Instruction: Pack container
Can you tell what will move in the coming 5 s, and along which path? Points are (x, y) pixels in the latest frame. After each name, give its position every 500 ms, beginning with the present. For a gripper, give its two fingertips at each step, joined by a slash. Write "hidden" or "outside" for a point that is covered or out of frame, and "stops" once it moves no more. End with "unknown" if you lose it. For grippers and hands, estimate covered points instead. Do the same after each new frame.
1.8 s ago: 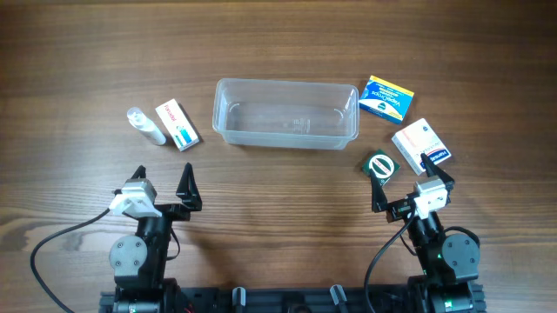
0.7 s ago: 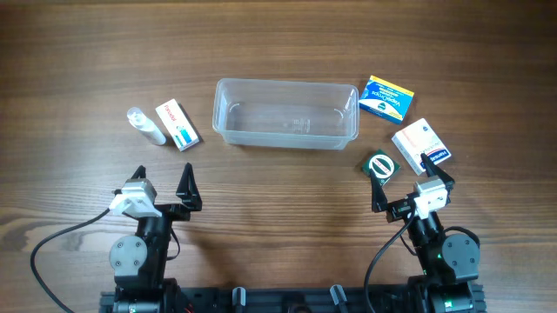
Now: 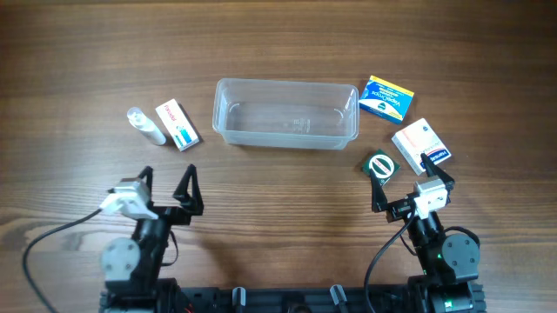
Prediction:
small white bottle: (146, 126) (146, 126) (146, 126) (146, 126) (146, 126) (146, 126) (145, 129) (140, 116) (192, 100) (244, 83) hidden
robot's left gripper: (151, 167)/(191, 166) (131, 126)/(177, 111) (125, 143)/(160, 112) (135, 141)/(162, 115) (136, 140)/(159, 117) (138, 137)/(158, 117) (141, 133)/(149, 126) (132, 120)/(142, 113) (171, 72)/(184, 69) (233, 81)/(245, 81) (233, 85)/(245, 87)

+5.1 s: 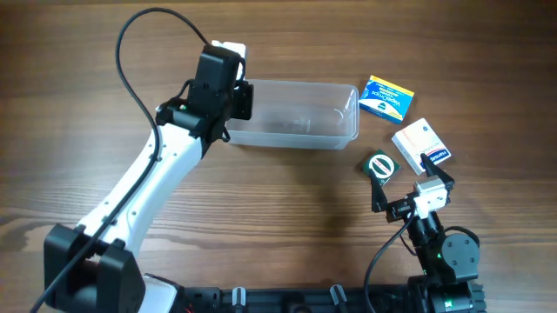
robot's left gripper: (232, 87)/(242, 89) (221, 96)/(231, 97) (222, 99)/(232, 100) (222, 101)/(234, 102) (219, 100)/(237, 101) (204, 88)/(230, 90) (158, 88)/(190, 73) (135, 127)/(161, 99) (120, 134)/(148, 102) stops

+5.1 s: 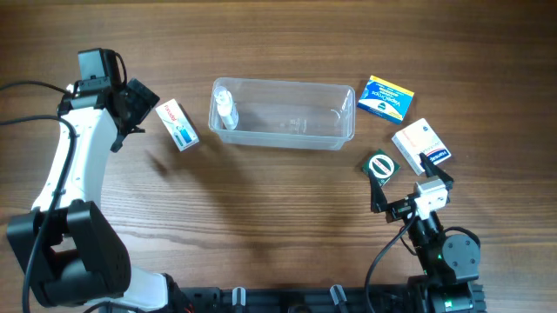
white plaster box with blue stripe: (421, 146) (421, 146) (421, 146) (421, 146) (421, 146) (421, 146) (426, 145) (425, 144) (426, 144) (437, 126) (387, 107)
robot's right gripper: (372, 170)/(419, 155) (392, 145)/(442, 141) (408, 135)/(458, 126) (421, 134)/(468, 128) (406, 154)/(443, 140) (404, 153)/(437, 136) (406, 146)/(436, 134) (405, 142)/(437, 140) (409, 145)/(437, 144) (420, 127)/(449, 127) (372, 107)/(400, 110)

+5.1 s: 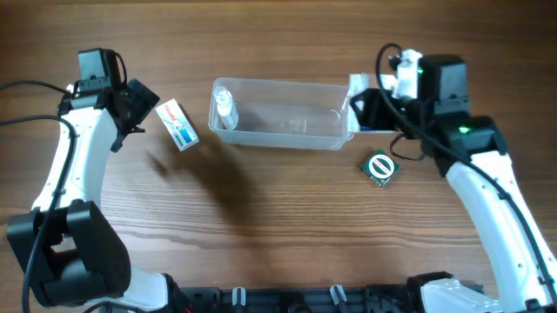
white plaster box with blue stripe: (373, 103) (317, 102) (324, 101) (324, 108) (325, 112) (324, 118) (323, 122) stops
robot's right gripper: (354, 99)/(382, 101) (299, 99)/(327, 98) (306, 99)/(334, 99) (306, 108)/(335, 108) (310, 111)/(338, 111) (307, 111)/(341, 111) (319, 93)/(354, 94) (396, 77)/(433, 86) (419, 75)/(423, 75) (416, 81)/(416, 81) (406, 101)/(406, 101)

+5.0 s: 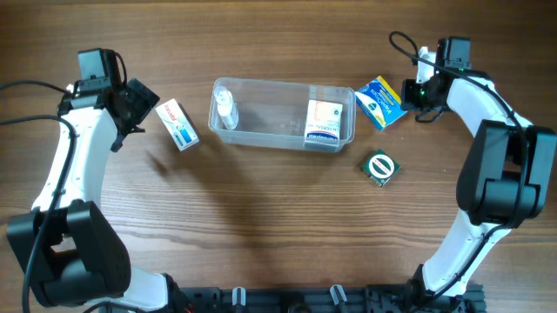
robot's right gripper: (406, 101)/(406, 101) (414, 91)/(414, 91) (383, 105)/(383, 105) (363, 108)/(363, 108) (363, 111)/(364, 111) (356, 108)/(356, 108) (357, 97)/(359, 97) (373, 101)/(411, 86) (369, 109)/(403, 92) (366, 109)/(399, 94) (368, 109)/(391, 99)

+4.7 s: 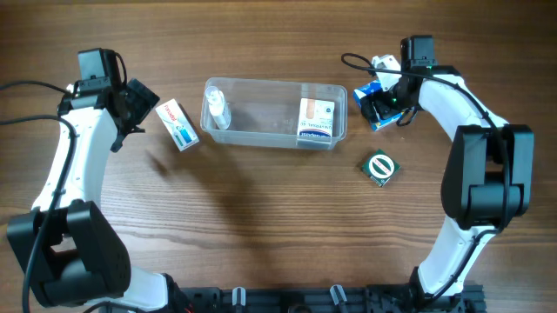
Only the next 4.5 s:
blue and yellow VapoDrops box: (380, 103) (379, 104) (378, 105) (378, 105) (378, 105) (383, 98) (363, 87) (291, 88) (263, 96) (270, 103)
robot's right gripper: (364, 112)/(396, 97) (366, 110)/(393, 99) (364, 112)/(395, 100) (363, 113)/(396, 100) (366, 115)/(391, 104) (370, 104)/(398, 96) (354, 92)/(386, 94) (273, 96)/(304, 95) (247, 103)/(278, 102) (255, 110)/(285, 111)

